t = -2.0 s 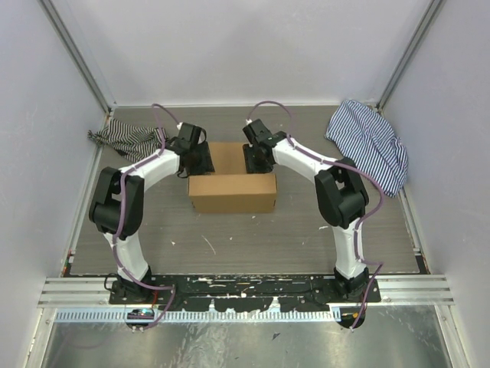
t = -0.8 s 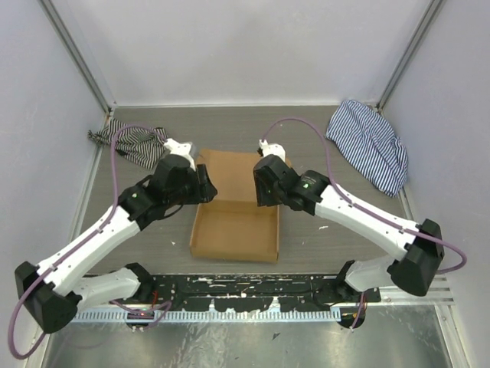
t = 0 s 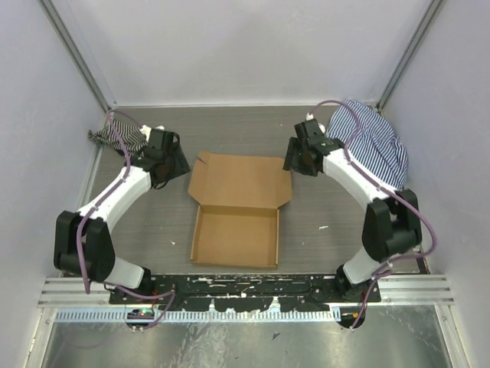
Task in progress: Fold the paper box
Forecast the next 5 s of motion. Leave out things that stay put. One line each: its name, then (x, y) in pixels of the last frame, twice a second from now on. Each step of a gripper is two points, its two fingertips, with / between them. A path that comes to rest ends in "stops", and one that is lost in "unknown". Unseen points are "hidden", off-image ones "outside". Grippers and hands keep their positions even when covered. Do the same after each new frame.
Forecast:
brown cardboard box: (238, 209) (238, 209) (240, 201) (243, 190) (246, 184) (246, 185) (245, 185) (244, 183) (245, 180) (247, 184) (250, 190)
robot's left gripper: (172, 175)/(187, 169) (184, 163)/(196, 158) (183, 159)/(196, 155) (181, 135)/(198, 130) (184, 130)/(199, 128) (190, 132)/(201, 131) (192, 135)/(197, 134) (195, 134)/(195, 134) (195, 132)/(195, 132) (191, 148)/(191, 148) (197, 149)/(197, 149)
robot's right gripper: (287, 169)/(303, 173) (280, 175)/(288, 177) (279, 166)/(279, 166) (289, 145)/(289, 145) (291, 153)/(292, 153) (291, 152)/(291, 152) (290, 152)/(290, 152) (285, 145)/(293, 143) (312, 143)/(316, 144) (304, 167)/(305, 167) (287, 171)/(288, 171)

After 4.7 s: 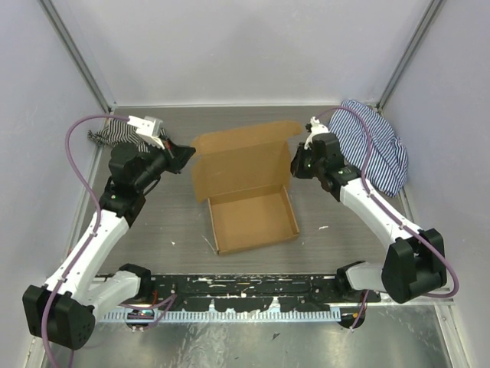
brown cardboard box: (247, 186) (252, 195) (256, 203) (252, 208) (252, 206) (254, 203) (256, 200) (256, 199) (256, 198) (256, 193) (258, 190)
robot's left gripper: (194, 148)/(194, 148) (201, 155)/(201, 155) (203, 178)/(203, 178) (197, 187)/(197, 187) (198, 174)/(198, 174) (197, 173)/(197, 173) (202, 172)/(202, 172) (204, 169)/(204, 169) (190, 165)/(206, 172) (171, 184)/(188, 180) (180, 163)/(197, 157)
robot's right gripper: (289, 167)/(290, 167) (290, 177)/(291, 177) (304, 185)/(305, 185) (313, 169)/(329, 169) (284, 177)/(297, 172) (277, 152)/(290, 145) (264, 155)/(272, 141) (250, 169)/(253, 159) (251, 166)/(251, 166) (250, 164)/(251, 164) (252, 158)/(253, 158)

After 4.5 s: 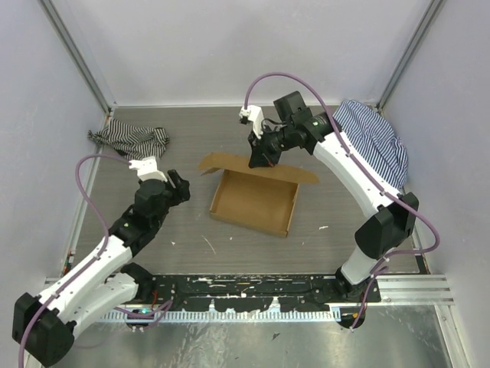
brown cardboard box: (256, 192) (258, 190) (260, 187) (261, 183) (261, 178) (261, 178) (257, 183) stops
robot's left gripper: (170, 185)/(187, 181) (181, 162)/(198, 157) (199, 158)/(211, 154) (211, 155)/(221, 153) (218, 162)/(225, 162) (197, 158)/(213, 158) (208, 158)/(222, 163) (217, 156)/(221, 157) (210, 154)/(225, 160) (199, 153)/(216, 160) (208, 147)/(224, 157)
robot's right gripper: (250, 164)/(251, 164) (253, 157)/(253, 156) (261, 148)/(261, 147) (261, 147)/(261, 147) (259, 144)/(259, 144) (259, 143)/(259, 143) (258, 147)/(258, 146) (257, 147)/(257, 147) (256, 148)/(256, 148) (262, 142)/(262, 141) (265, 142)/(265, 141)

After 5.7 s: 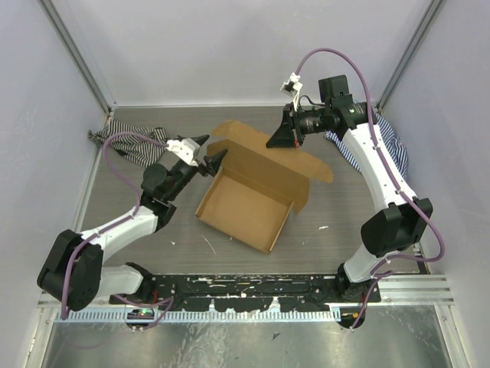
brown cardboard box: (258, 183) (258, 187) (259, 190) (257, 192) (254, 195) (255, 199) (255, 198) (251, 192) (248, 185) stops
robot's left gripper: (209, 136)/(226, 148) (218, 147)/(224, 151) (224, 161)/(228, 163) (216, 174)/(218, 175) (200, 176)/(210, 180) (188, 169)/(203, 173) (205, 169)/(216, 174) (213, 170)/(213, 170) (199, 165)/(199, 165) stops
robot's right gripper: (267, 144)/(267, 144) (267, 143)/(267, 143) (261, 147)/(261, 147) (255, 150)/(255, 150) (253, 152)/(253, 151) (254, 161)/(254, 160) (255, 163)/(255, 163) (254, 164)/(260, 157) (278, 136)/(297, 128) (306, 143)/(326, 141) (295, 158)/(310, 153)

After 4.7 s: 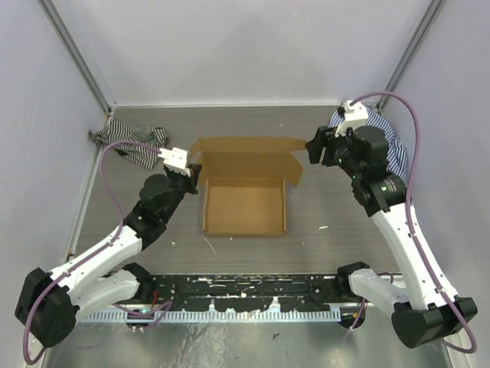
brown cardboard box: (246, 183) (247, 186) (247, 186) (247, 188) (247, 193) (247, 200) (248, 205) (247, 205) stops
robot's left gripper: (199, 164)/(199, 164) (199, 167)/(199, 167) (201, 167)/(201, 167) (201, 168)/(201, 168) (202, 175)/(202, 175) (202, 186)/(202, 186) (203, 188)/(203, 188) (203, 183)/(203, 183) (203, 180)/(203, 180) stops
robot's right gripper: (307, 144)/(326, 141) (293, 164)/(309, 160) (289, 171)/(295, 170) (287, 170)/(289, 170) (287, 178)/(289, 178) (285, 189)/(291, 189) (288, 194)/(290, 194) stops

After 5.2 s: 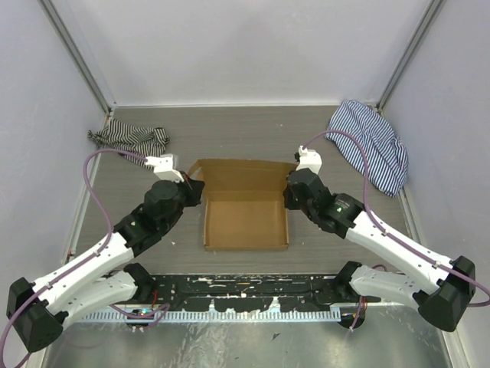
brown cardboard box: (245, 204) (245, 208) (244, 210) (244, 209) (244, 208) (243, 209) (242, 215) (240, 215) (241, 217) (242, 220) (243, 222)
robot's left gripper: (203, 182)/(203, 182) (201, 191)/(201, 191) (203, 189)/(203, 189) (202, 190)/(202, 190) (203, 189)/(203, 189) (204, 189)/(205, 189) (197, 211)/(201, 210) (180, 227)/(185, 226) (177, 215)/(182, 214) (196, 211)/(201, 211) (203, 218)/(209, 218)
robot's right gripper: (284, 193)/(286, 193) (284, 196)/(285, 196) (283, 198)/(284, 198) (283, 197)/(285, 197) (283, 197)/(285, 197) (283, 196)/(285, 196) (281, 207)/(290, 208) (280, 222)/(298, 221) (287, 202)/(289, 202) (266, 209)/(266, 209) (263, 216)/(264, 216)

